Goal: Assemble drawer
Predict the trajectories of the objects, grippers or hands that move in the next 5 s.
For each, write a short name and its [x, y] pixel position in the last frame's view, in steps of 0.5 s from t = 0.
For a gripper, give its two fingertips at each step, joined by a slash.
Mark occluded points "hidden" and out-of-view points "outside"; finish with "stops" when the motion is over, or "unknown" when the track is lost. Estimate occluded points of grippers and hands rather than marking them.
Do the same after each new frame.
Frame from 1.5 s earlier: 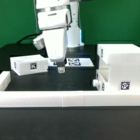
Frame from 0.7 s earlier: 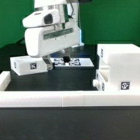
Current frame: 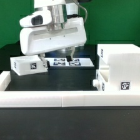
white drawer with knob: [30, 65] [30, 65] [30, 65] [30, 65] [30, 65] [30, 65] [30, 65] [32, 65] [50, 62] [54, 63] [59, 63]
gripper: [49, 67]/[67, 62] [44, 58]/[61, 55] [44, 59]/[61, 55] [36, 57]/[53, 54] [32, 63]/[49, 61] [32, 66]/[48, 63] [40, 65]/[41, 65] [43, 65]/[44, 65] [60, 61]/[61, 61] [61, 62]/[61, 61] [60, 62]/[60, 62]

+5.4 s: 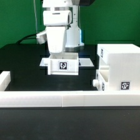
white drawer with knob: [63, 64] [69, 65] [69, 67] [74, 69] [81, 69] [86, 69] [86, 69] [89, 69] [93, 69] [94, 70] [95, 70]
gripper: [59, 63]/[59, 62] [64, 64]/[64, 63] [62, 65]/[62, 65] [71, 67]/[71, 67] [71, 67]/[71, 67] [76, 67]/[76, 67] [76, 67]/[76, 67] [78, 67]/[78, 66] [83, 67]/[82, 66] [84, 67]/[84, 67] [85, 69]/[82, 65]

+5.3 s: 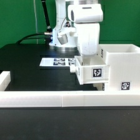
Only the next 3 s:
white drawer with knob: [95, 70] [95, 70] [95, 70] [95, 70] [95, 70] [96, 69] [113, 69]
gripper: [85, 68]/[82, 62] [69, 53]/[69, 48] [58, 63]/[58, 56] [57, 71]/[57, 63] [73, 77]/[70, 68] [77, 76]/[74, 68] [92, 76]/[88, 67]

